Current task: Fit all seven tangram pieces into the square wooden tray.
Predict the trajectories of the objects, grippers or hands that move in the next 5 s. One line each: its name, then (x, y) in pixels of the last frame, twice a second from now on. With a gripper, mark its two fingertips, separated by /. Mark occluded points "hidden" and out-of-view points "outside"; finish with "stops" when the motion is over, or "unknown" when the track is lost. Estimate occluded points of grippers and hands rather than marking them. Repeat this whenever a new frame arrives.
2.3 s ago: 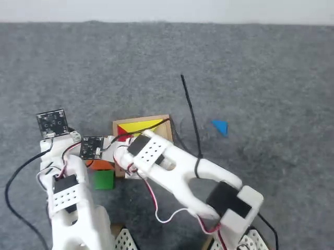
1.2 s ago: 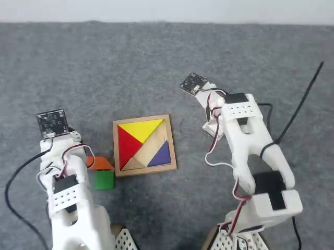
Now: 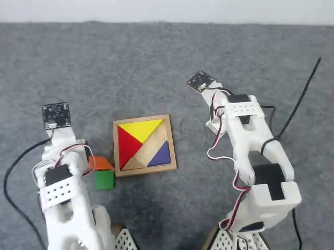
green square piece: (104, 180) (104, 180) (104, 180) (104, 180) (109, 182) (110, 183) (110, 184) (110, 187) (109, 188) (102, 185) (95, 182)
left gripper: (68, 156)/(83, 155) (79, 166)/(98, 168) (83, 171)/(103, 174) (85, 172)/(106, 173) (72, 177)/(92, 176) (64, 172)/(83, 171) (75, 168)/(95, 172) (99, 174)/(120, 186) (100, 178)/(123, 190) (92, 176)/(113, 185) (85, 174)/(105, 182)

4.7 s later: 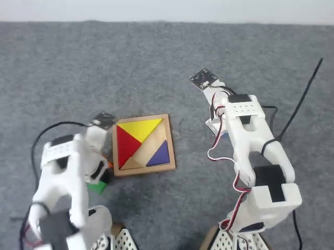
green square piece: (97, 183) (94, 182) (91, 181) (88, 179) (86, 178) hidden hidden hidden (146, 150) (147, 153) (147, 153)
left gripper: (87, 174)/(107, 182) (84, 174)/(103, 181) (81, 175)/(100, 181) (77, 176)/(96, 180) (78, 174)/(97, 181) (76, 172)/(94, 179) (74, 169)/(91, 177) (97, 160)/(114, 168) (126, 149)/(143, 159) (139, 146)/(162, 159) (131, 140)/(155, 148)

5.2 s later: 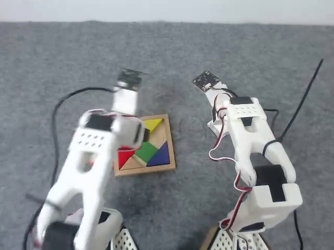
green square piece: (146, 152) (146, 152) (144, 154) (141, 157) stops
small blue triangle: hidden (221, 127) (221, 127) (221, 127) (221, 127) (221, 127) hidden (218, 132) (218, 134) (222, 141) (228, 148)
left gripper: (124, 136)/(147, 140) (76, 144)/(96, 137) (55, 153)/(72, 140) (51, 153)/(67, 140) stops
right gripper: (223, 127)/(230, 121) (173, 141)/(178, 135) (151, 147)/(155, 141) (159, 140)/(164, 134) (192, 126)/(198, 119) (218, 130)/(225, 120) (218, 132)/(226, 122) (225, 131)/(233, 121) (217, 135)/(225, 125) (218, 137)/(226, 127) (230, 138)/(238, 128)

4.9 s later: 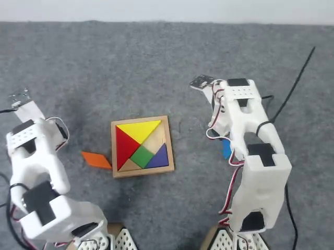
small blue triangle: (228, 148) (228, 148) (228, 148) (227, 147) (225, 146) (225, 145) (228, 148) (231, 151) (233, 153) stops
left gripper: (51, 153)/(67, 140) (51, 153)/(67, 140) (51, 153)/(67, 140) (54, 153)/(70, 141) (56, 152)/(74, 142) (59, 152)/(77, 144) (62, 153)/(81, 146) (65, 154)/(84, 149) stops
right gripper: (225, 138)/(233, 128) (251, 136)/(258, 127) (236, 155)/(239, 142) (232, 150)/(235, 138) (228, 145)/(230, 133) (226, 142)/(228, 131) (233, 145)/(237, 134) (240, 149)/(245, 137) (240, 151)/(247, 139) (227, 152)/(239, 140) (224, 153)/(237, 142)

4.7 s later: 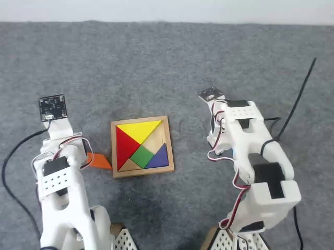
small blue triangle: (233, 153) (234, 153) (235, 154) (218, 149) (189, 139) (171, 133) hidden hidden hidden (155, 145) (154, 146)
right gripper: (222, 152)/(235, 141) (226, 153)/(238, 143) (230, 154)/(241, 145) (213, 150)/(224, 141) (183, 142)/(193, 133) (162, 138)/(173, 129) (156, 141)/(165, 131) (149, 144)/(159, 134) (146, 147)/(156, 136) (149, 147)/(158, 136) (152, 148)/(160, 136)

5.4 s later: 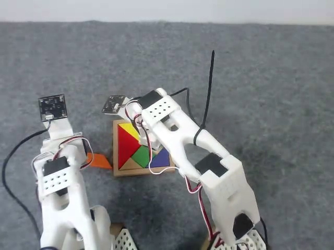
green square piece: (143, 156) (143, 156) (144, 156) (145, 157) (147, 156) (150, 155) stops
small blue triangle: hidden hidden hidden hidden hidden (181, 137) (180, 135) (176, 144) (174, 147) stops
square wooden tray: (144, 146) (144, 146) (144, 146) (145, 146) (149, 146) (154, 146) stops
right gripper: (153, 148)/(159, 135) (155, 147)/(158, 134) (158, 148)/(159, 135) (163, 146)/(164, 133) (168, 142)/(171, 129) (173, 138)/(178, 126) (178, 132)/(184, 119) (177, 135)/(185, 120) (178, 146)/(185, 131) (180, 161)/(184, 146) (180, 162)/(185, 148)

